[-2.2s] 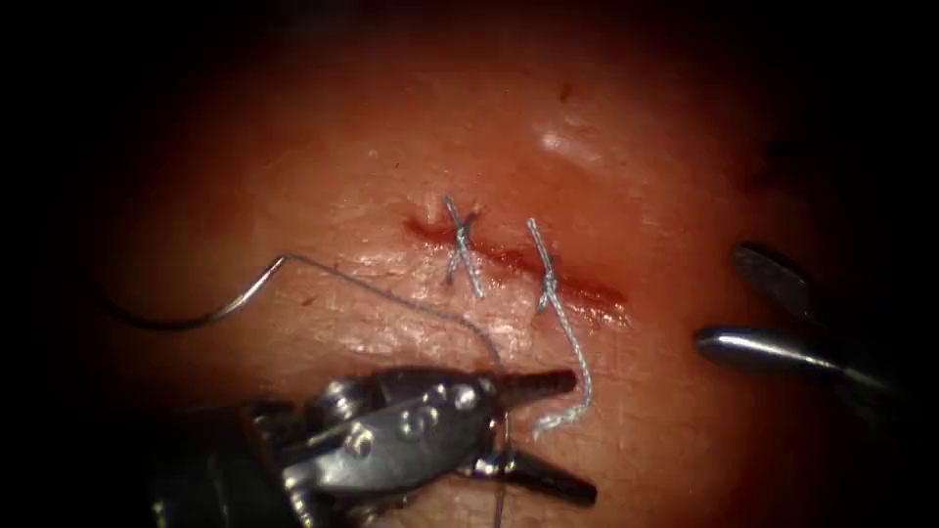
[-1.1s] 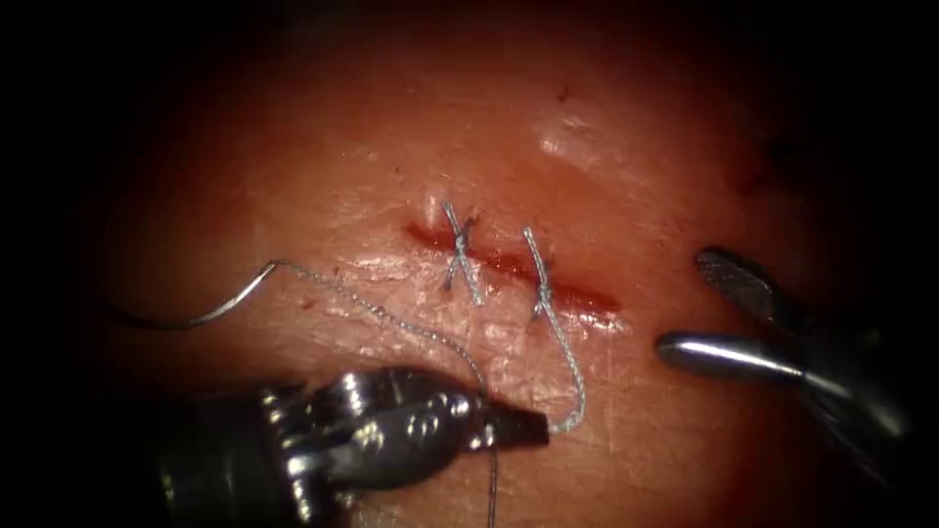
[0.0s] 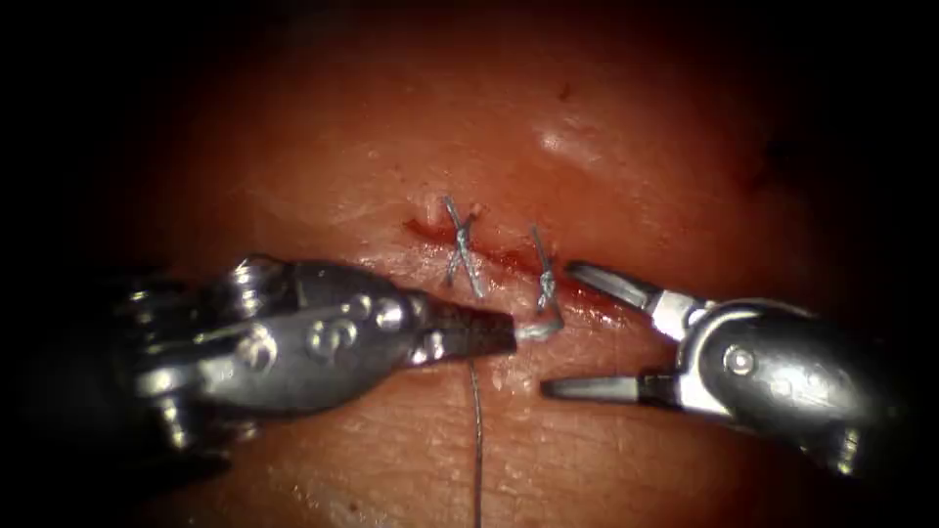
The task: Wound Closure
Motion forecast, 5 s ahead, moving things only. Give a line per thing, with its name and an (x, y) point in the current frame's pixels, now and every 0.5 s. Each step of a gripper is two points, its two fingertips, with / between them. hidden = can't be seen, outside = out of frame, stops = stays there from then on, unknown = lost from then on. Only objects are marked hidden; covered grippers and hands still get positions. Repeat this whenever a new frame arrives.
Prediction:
short blue suture piece: (541, 329) (535, 335) (529, 341) (526, 344) (521, 351) (482, 310) (484, 312) (484, 314) (447, 266) (363, 149) (322, 90)
left gripper: (515, 327)/(515, 342) (520, 335)/(520, 351) (517, 341)/(517, 357) (514, 344)/(514, 361) (510, 352)/(512, 369) (456, 307)/(457, 323) (456, 310)/(457, 325) (458, 316)/(460, 331) (424, 272)/(425, 285) (338, 155)/(339, 166) (299, 94)/(304, 127)
right gripper: (568, 268)/(541, 387) (499, 223)/(489, 340) (447, 230)/(442, 324) (425, 258)/(415, 311) (424, 286)/(420, 307) (485, 256)/(455, 345) (470, 211)/(446, 324) (427, 232)/(416, 291) (443, 239)/(429, 280) (548, 204)/(510, 302) (608, 187)/(561, 307)

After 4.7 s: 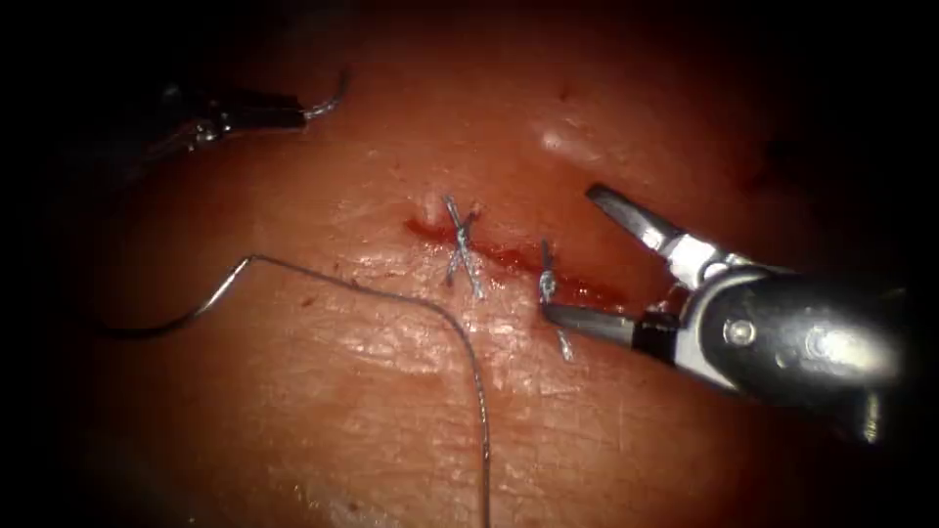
short blue suture piece: (329, 103) (318, 81) (308, 60) (298, 38) (283, 97) (268, 156) (254, 216) (319, 144) (423, 174) (384, 143) (365, 128)
curved needle with thread: (305, 271) (305, 271) (305, 271) (305, 271) (323, 282) (341, 293) (359, 304) (370, 300) stops
left gripper: (304, 109)/(305, 119) (296, 85)/(303, 133) (289, 62)/(301, 147) (282, 38)/(299, 161) (271, 104)/(288, 214) (260, 169)/(277, 266) (249, 235)/(266, 318) (306, 149)/(329, 245) (401, 180)/(432, 263) (347, 136)/(370, 216) (282, 97)/(302, 171)
right gripper: (590, 189)/(543, 311) (621, 186)/(573, 305) (651, 183)/(602, 299) (682, 180)/(632, 293) (676, 182)/(627, 295) (671, 184)/(622, 297) (665, 186)/(616, 299) (659, 189)/(611, 302) (655, 192)/(608, 305) stops

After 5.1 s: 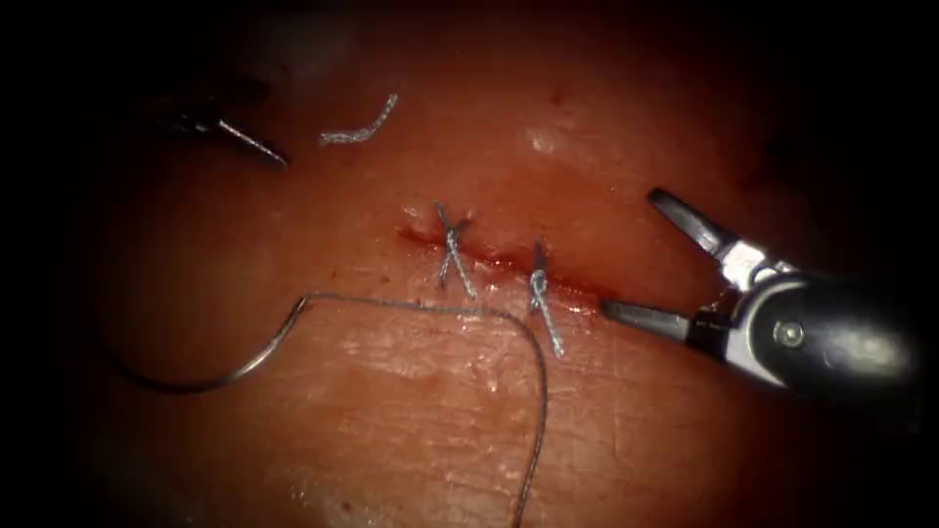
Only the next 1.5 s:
short blue suture piece: (364, 128) (368, 104) stops
left gripper: (267, 89)/(288, 163) (370, 102)/(383, 185) (425, 149)/(429, 255) (418, 173)/(415, 303)
right gripper: (650, 194)/(603, 308) (665, 164)/(612, 282) (659, 188)/(618, 325) (684, 190)/(646, 329)

